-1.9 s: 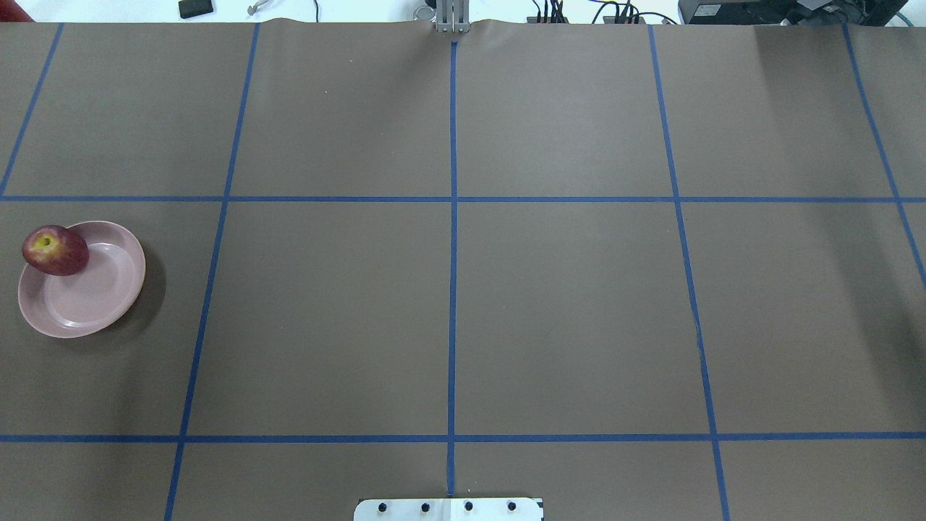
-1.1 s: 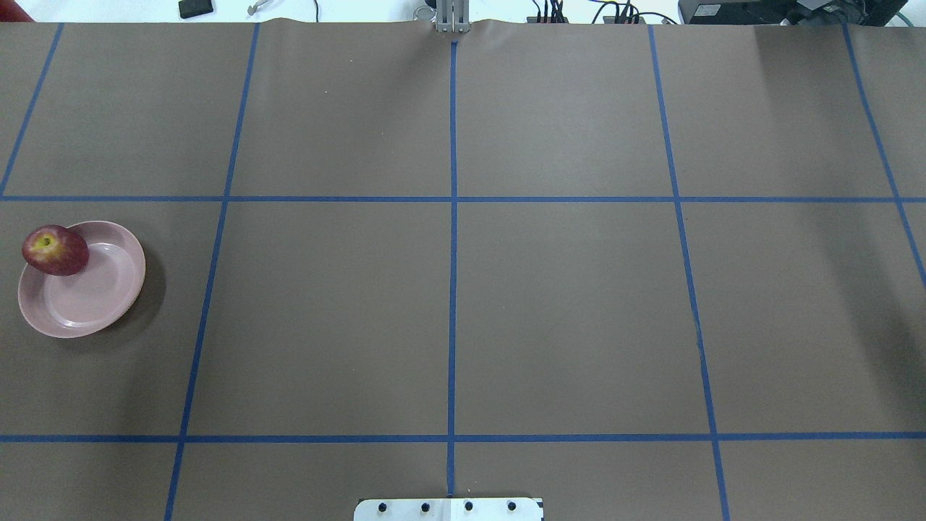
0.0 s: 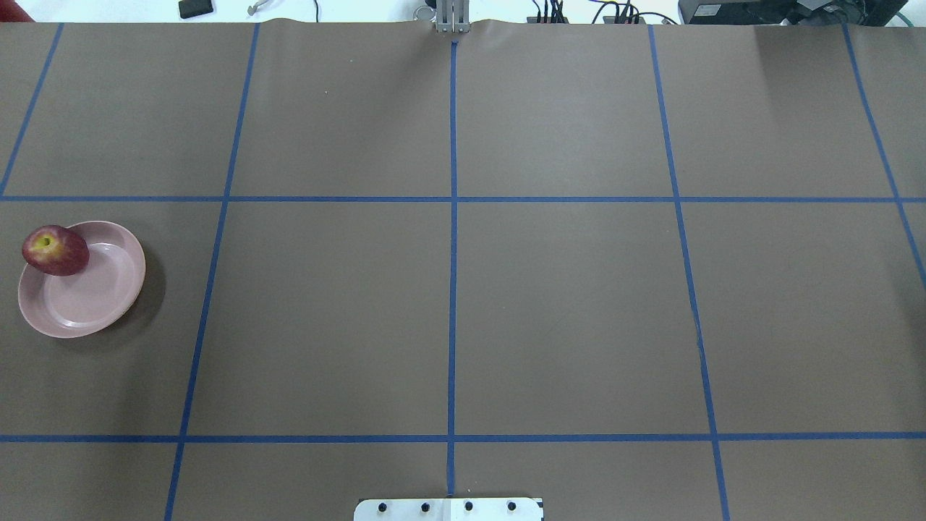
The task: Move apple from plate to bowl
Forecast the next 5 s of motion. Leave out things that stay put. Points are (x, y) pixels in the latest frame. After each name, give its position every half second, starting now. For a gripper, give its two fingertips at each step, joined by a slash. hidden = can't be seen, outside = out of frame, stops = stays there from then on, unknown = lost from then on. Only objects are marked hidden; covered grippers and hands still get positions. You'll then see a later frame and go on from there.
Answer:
small pink bowl: hidden hidden hidden hidden hidden (879, 173) (718, 161) (522, 206) (479, 239) (443, 266) (446, 266)
robot's right gripper: outside outside outside outside outside (915, 172)/(917, 172) (719, 158)/(721, 159) (549, 220)/(551, 221) (474, 266)/(476, 267) (480, 278)/(482, 279) (480, 273)/(496, 278)

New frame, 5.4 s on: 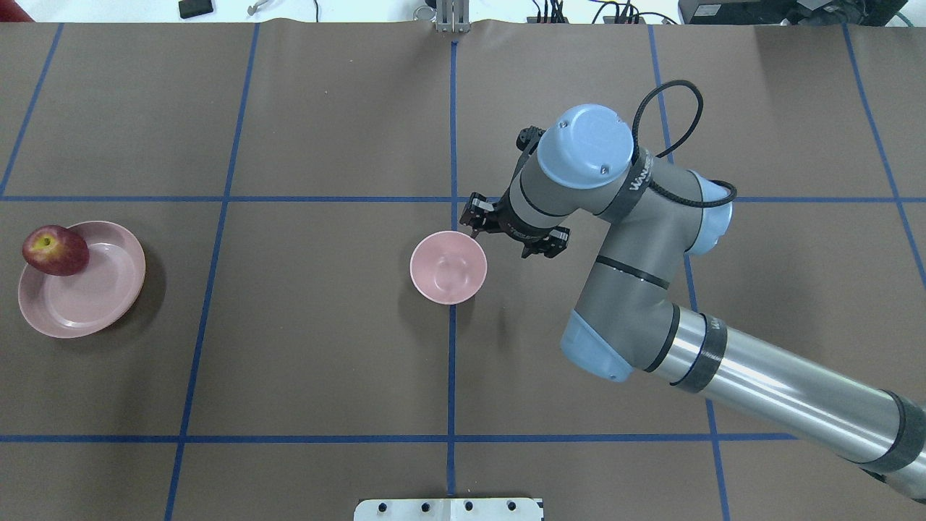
red apple: (55, 250) (55, 250) (55, 250) (55, 250) (55, 250) (55, 250) (55, 250) (62, 247) (120, 217) (233, 208) (370, 231)
robot's left gripper: outside outside outside outside/(8, 204) (6, 220)/(56, 238) (22, 236)/(68, 255) (28, 243)/(73, 262) (40, 245)/(78, 261) (81, 217)/(122, 228) (214, 203)/(260, 206) (362, 237)/(411, 234)
robot's right gripper: (478, 231)/(523, 248) (559, 155)/(615, 170) (729, 117)/(784, 121) (919, 154)/outside outside outside outside outside stops

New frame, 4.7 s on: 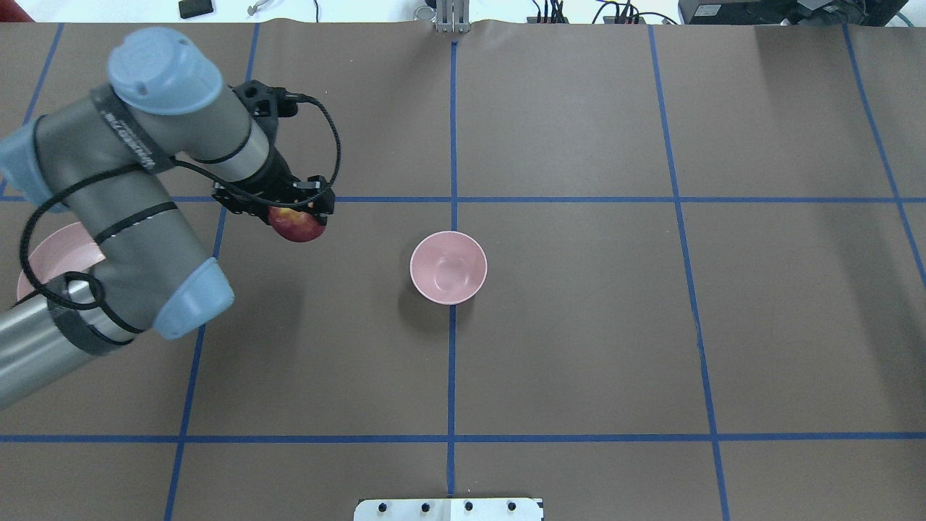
red apple: (297, 217) (415, 239) (436, 252) (447, 264) stops
robot's left gripper: (275, 218)/(323, 219) (404, 244)/(453, 239) (425, 264)/(471, 260) (429, 270)/(474, 267) (425, 268)/(480, 264) (382, 263)/(441, 262) (227, 220)/(288, 231) (0, 153)/(61, 177) outside outside outside

